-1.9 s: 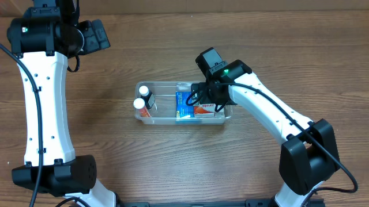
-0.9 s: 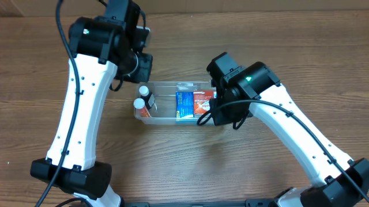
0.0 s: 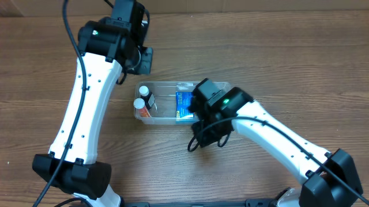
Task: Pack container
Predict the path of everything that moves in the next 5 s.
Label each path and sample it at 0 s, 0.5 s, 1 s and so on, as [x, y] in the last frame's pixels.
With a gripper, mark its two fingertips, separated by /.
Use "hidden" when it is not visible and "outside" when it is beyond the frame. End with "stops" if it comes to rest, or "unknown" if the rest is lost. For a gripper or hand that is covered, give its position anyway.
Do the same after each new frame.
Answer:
clear plastic container with medicines: [183, 103] [183, 103] [183, 103] [183, 102] [183, 100] [183, 98] [183, 94] [183, 92] [182, 89] [180, 85] [179, 82]
robot's left gripper: [138, 64]/[138, 64] [101, 52]/[106, 50] [98, 50]/[108, 47] [97, 49]/[108, 47] [97, 49]/[108, 46] [97, 49]/[108, 46] [97, 49]/[108, 47] [97, 49]/[108, 47] [91, 48]/[106, 44] [61, 53]/[78, 46] [60, 54]/[77, 47]
robot's right gripper: [200, 142]/[200, 142] [186, 136]/[186, 136] [191, 133]/[191, 133] [194, 126]/[194, 126] [192, 125]/[192, 125] [189, 122]/[189, 122] [183, 117]/[183, 117] [176, 114]/[176, 114] [172, 113]/[172, 113] [168, 111]/[168, 111] [163, 102]/[163, 102]

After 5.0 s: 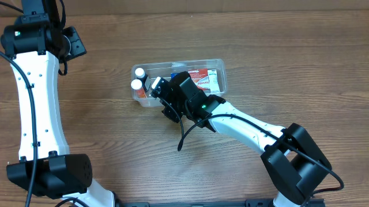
robot's left gripper: [60, 54]/[77, 47] [61, 55]/[78, 48] [61, 56]/[78, 49] [59, 58]/[83, 48] [64, 56]/[96, 46] [71, 66]/[103, 57] [88, 73]/[120, 68] [83, 86]/[117, 81] [90, 94]/[122, 89] [96, 98]/[126, 93] [99, 101]/[128, 96]
robot's right gripper: [163, 102]/[163, 102] [161, 100]/[162, 99] [166, 102]/[166, 102] [171, 99]/[193, 81] [256, 74]/[283, 82] [275, 81]/[302, 93] [282, 82]/[310, 95] [285, 99]/[316, 110] [281, 102]/[310, 113] [275, 90]/[305, 97] [280, 93]/[316, 90]

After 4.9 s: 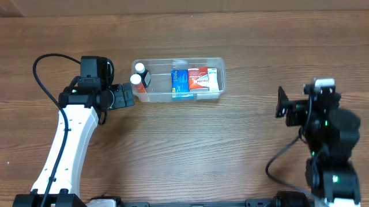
robot's left gripper: [99, 101]/[128, 95] [99, 101]/[128, 96] [99, 101]/[128, 96] [99, 101]/[128, 96] [99, 101]/[128, 96] [99, 101]/[128, 96] [94, 86]/[124, 81] [84, 86]/[116, 80] [83, 109]/[114, 103] [83, 118]/[113, 112] [86, 125]/[115, 120]
robot's right gripper: [281, 88]/[317, 85] [270, 112]/[304, 107] [266, 116]/[301, 111] [262, 120]/[295, 114] stops

